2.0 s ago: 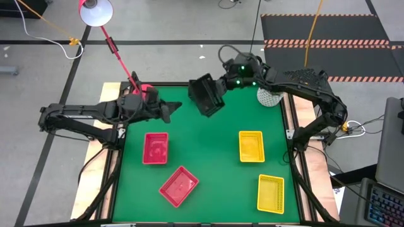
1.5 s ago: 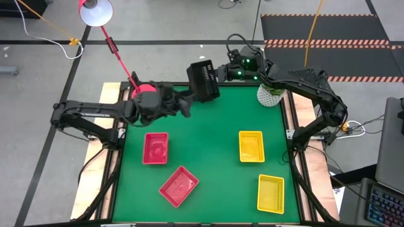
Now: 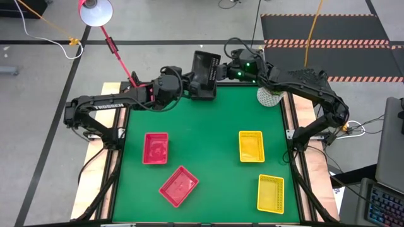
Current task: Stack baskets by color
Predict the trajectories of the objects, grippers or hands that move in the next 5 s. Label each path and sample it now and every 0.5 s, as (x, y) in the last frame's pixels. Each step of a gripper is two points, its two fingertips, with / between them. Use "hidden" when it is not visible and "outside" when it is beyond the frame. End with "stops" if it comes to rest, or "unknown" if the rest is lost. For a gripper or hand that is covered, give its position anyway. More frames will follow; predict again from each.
black plastic basket: (205, 71) (205, 72) (202, 89) (200, 101) (200, 106) (200, 107) (200, 108) (204, 103) (206, 91) (207, 68) (201, 69)
robot's left gripper: (194, 73)/(194, 73) (191, 73)/(191, 73) (190, 90)/(190, 90) (190, 99)/(190, 99) (190, 100)/(191, 100) (190, 99)/(191, 100) (191, 100)/(192, 101) (188, 98)/(192, 100) (165, 81)/(170, 83) (153, 91)/(157, 93) (161, 94)/(165, 96)
robot's right gripper: (213, 67)/(215, 67) (223, 78)/(228, 72) (222, 105)/(220, 94) (208, 118)/(205, 110) (209, 118)/(207, 115) (209, 116)/(208, 113) (209, 115)/(209, 114) (209, 114)/(209, 114) (208, 108)/(208, 108) (208, 81)/(208, 81) (201, 80)/(201, 80)

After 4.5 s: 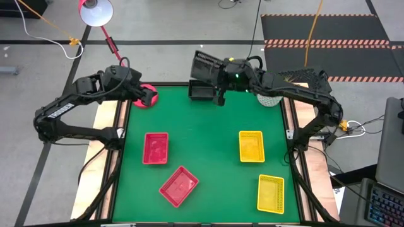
black plastic basket: (207, 68) (201, 69) (200, 81) (201, 81) (202, 84) (203, 88) stops
small black camera: hidden (211, 221) (205, 217) (205, 212) (205, 211) (206, 212) (204, 212) hidden hidden hidden hidden
robot's left gripper: (153, 91)/(157, 93) (161, 94)/(165, 96) (171, 109)/(175, 112) (166, 123)/(171, 125) (166, 122)/(170, 124) (166, 119)/(170, 122) (166, 120)/(170, 122) (167, 120)/(171, 122) (169, 126)/(173, 128) stops
robot's right gripper: (208, 81)/(208, 81) (201, 80)/(201, 80) (200, 90)/(200, 90) (200, 90)/(200, 90) (202, 92)/(202, 91) (203, 96)/(203, 96) (201, 95)/(201, 95) (201, 98)/(201, 94) (204, 96)/(206, 90) (225, 114)/(230, 109) (254, 147)/(258, 141)

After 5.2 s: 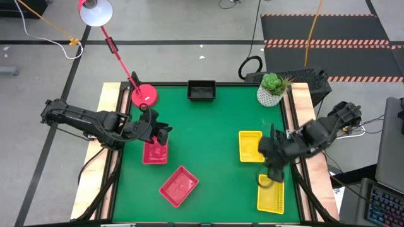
yellow plastic basket: (271, 194) (271, 194) (271, 194) (271, 194) (273, 193) (274, 197) (276, 187) (273, 178) (264, 167) (259, 148) (261, 141)
robot's left gripper: (169, 125)/(173, 128) (181, 134)/(184, 137) (193, 145)/(196, 148) (195, 146)/(198, 148) (196, 139)/(199, 142) (196, 140)/(199, 142) (195, 142)/(198, 144) (195, 142)/(198, 144) (196, 144)/(198, 147) (196, 143)/(198, 147) (196, 140)/(199, 144)
robot's right gripper: (263, 163)/(264, 155) (274, 179)/(272, 170) (270, 181)/(268, 174) (269, 179)/(268, 176) (269, 178)/(269, 177) (270, 180)/(270, 179) (275, 170)/(275, 169) (274, 155)/(274, 155) (264, 144)/(264, 144) (259, 128)/(259, 128) (258, 122)/(258, 122)

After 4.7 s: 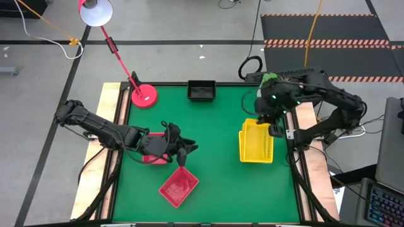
yellow plastic basket: (258, 141) (263, 141) (258, 142) (254, 143) (252, 145) (251, 145) (251, 145) (251, 145) (250, 145) (250, 148) (251, 151)
robot's right gripper: (257, 123)/(257, 123) (260, 124)/(260, 124) (256, 127)/(256, 126) (251, 129)/(251, 129) (249, 131)/(249, 131) (248, 131)/(248, 131) (248, 131)/(248, 130) (248, 132)/(248, 129) (248, 131)/(248, 130) (248, 133)/(248, 133) (249, 136)/(249, 136)

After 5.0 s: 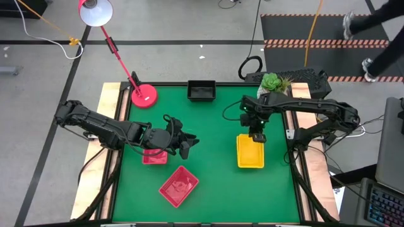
robot's left gripper: (197, 137)/(199, 141) (197, 137)/(199, 141) (197, 140)/(200, 143) (193, 152)/(195, 155) (186, 155)/(188, 159) (170, 167)/(172, 173) (162, 193)/(161, 201) (169, 195)/(164, 205) (170, 198)/(167, 203) (171, 201)/(171, 201) (177, 199)/(177, 199)
robot's right gripper: (249, 136)/(249, 136) (250, 137)/(250, 135) (247, 134)/(248, 130) (248, 130)/(249, 126) (253, 130)/(254, 126) (251, 124)/(251, 124) stops

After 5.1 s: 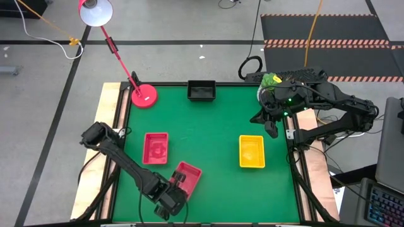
pink plastic basket: (184, 181) (188, 166) (190, 147) (188, 128) (181, 121) (168, 117) (161, 128) (155, 138) (155, 143) stops
robot's left gripper: (179, 197)/(178, 197) (181, 179)/(181, 180) (185, 161)/(185, 161) (187, 143)/(187, 144) (178, 131)/(178, 132) (165, 129)/(165, 129) (160, 140)/(160, 141) (153, 151)/(153, 152) (154, 155)/(154, 156) stops

